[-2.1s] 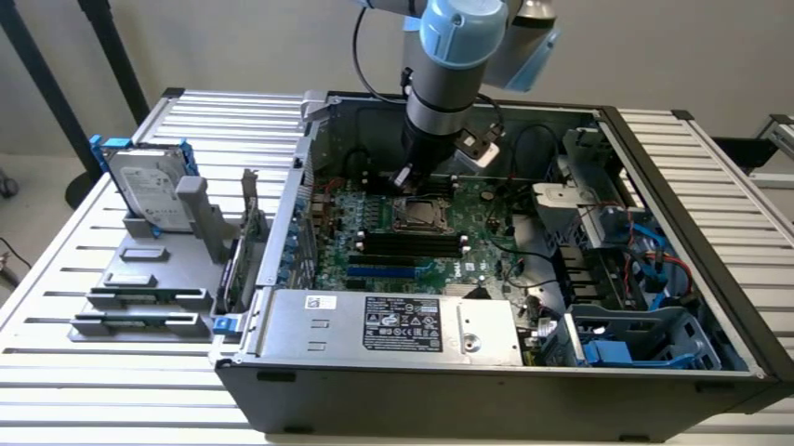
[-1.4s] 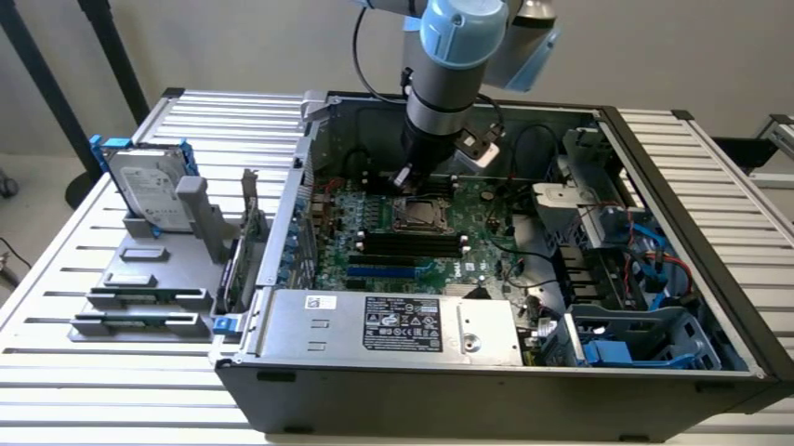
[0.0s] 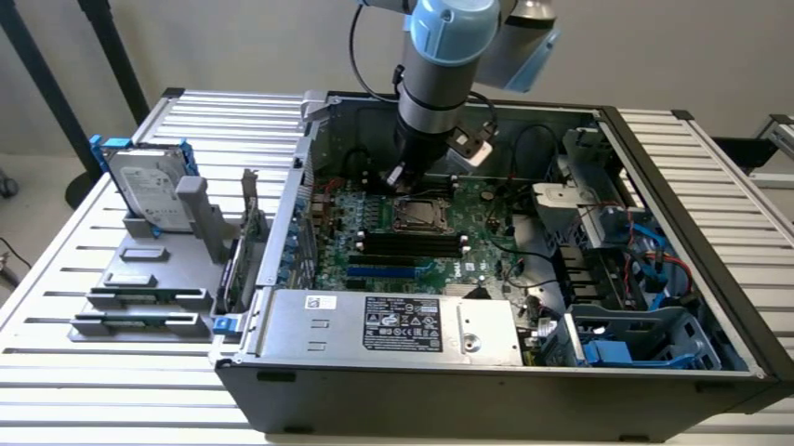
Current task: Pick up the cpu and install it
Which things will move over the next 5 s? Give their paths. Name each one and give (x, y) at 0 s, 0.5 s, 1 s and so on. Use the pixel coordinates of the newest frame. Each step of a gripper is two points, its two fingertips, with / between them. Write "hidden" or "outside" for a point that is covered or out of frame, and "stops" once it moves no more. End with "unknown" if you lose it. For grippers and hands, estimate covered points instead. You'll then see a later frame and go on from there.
gripper: (409, 195)/(409, 195) (410, 196)/(410, 196) (411, 197)/(412, 197) (413, 197)/(413, 197) (414, 198)/(415, 197) (416, 198)/(416, 198) (418, 198)/(418, 198) (420, 198)/(420, 198) (422, 198)/(422, 198) stops

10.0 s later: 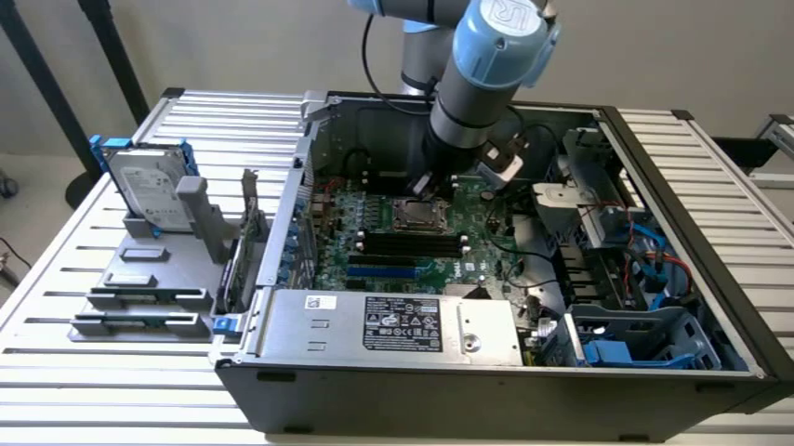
gripper: (431, 198)/(431, 198) (431, 198)/(431, 198) (429, 202)/(429, 202) (424, 204)/(424, 204) (419, 205)/(419, 205) (414, 206)/(415, 206) (412, 206)/(412, 206) (410, 208)/(411, 207) (410, 211)/(410, 210) (407, 214)/(407, 213) (402, 214)/(403, 213)

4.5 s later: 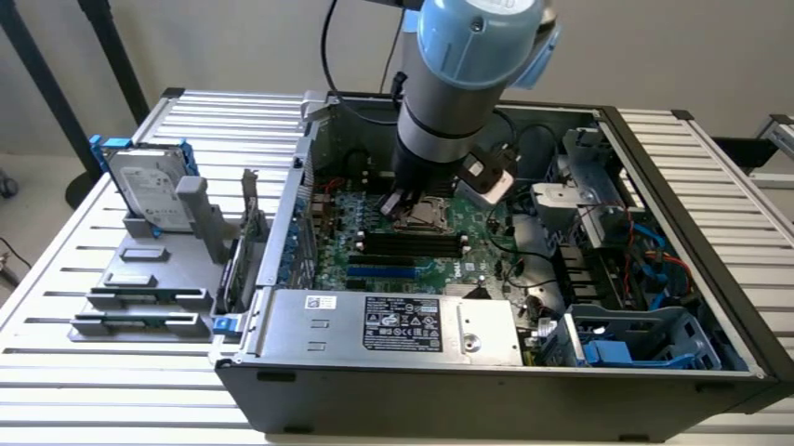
gripper: (407, 214)/(407, 213) (402, 214)/(403, 213) (399, 214)/(399, 214) (399, 214)/(399, 214) (398, 214)/(399, 213) (398, 213)/(398, 213) (397, 214)/(397, 214) (395, 218)/(395, 217) (392, 221)/(392, 221) stops

